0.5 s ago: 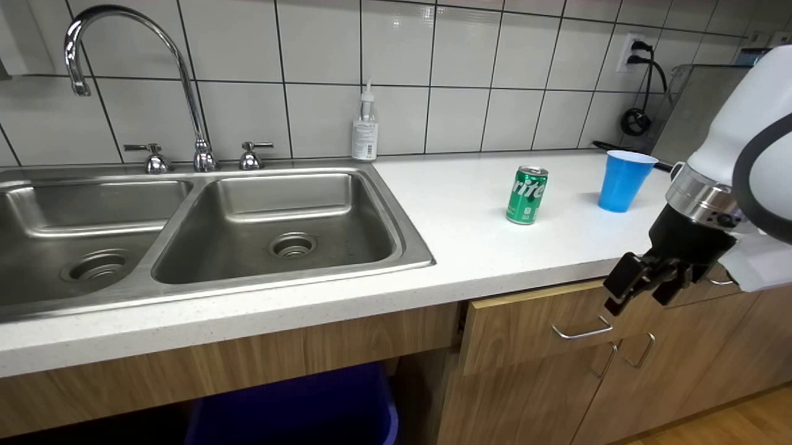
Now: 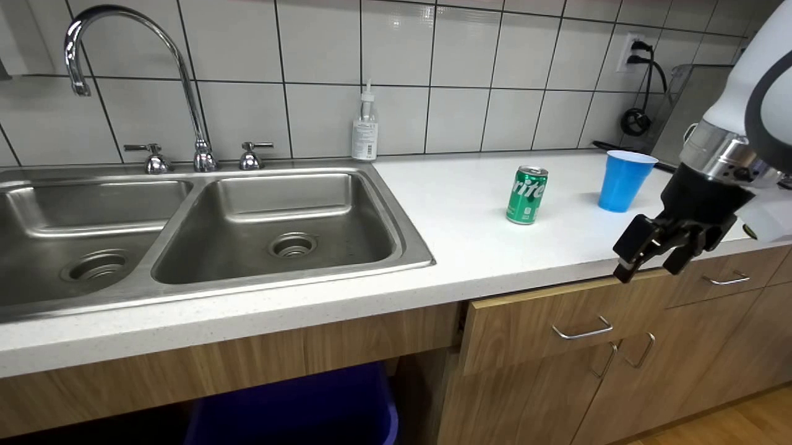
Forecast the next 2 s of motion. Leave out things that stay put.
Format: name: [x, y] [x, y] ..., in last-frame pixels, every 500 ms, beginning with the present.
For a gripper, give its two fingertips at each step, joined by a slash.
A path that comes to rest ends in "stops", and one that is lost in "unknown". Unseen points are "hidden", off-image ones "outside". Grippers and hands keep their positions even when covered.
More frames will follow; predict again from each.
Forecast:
gripper: [666, 270]/[622, 280] [671, 240]/[626, 246] [671, 220]/[627, 224] stops

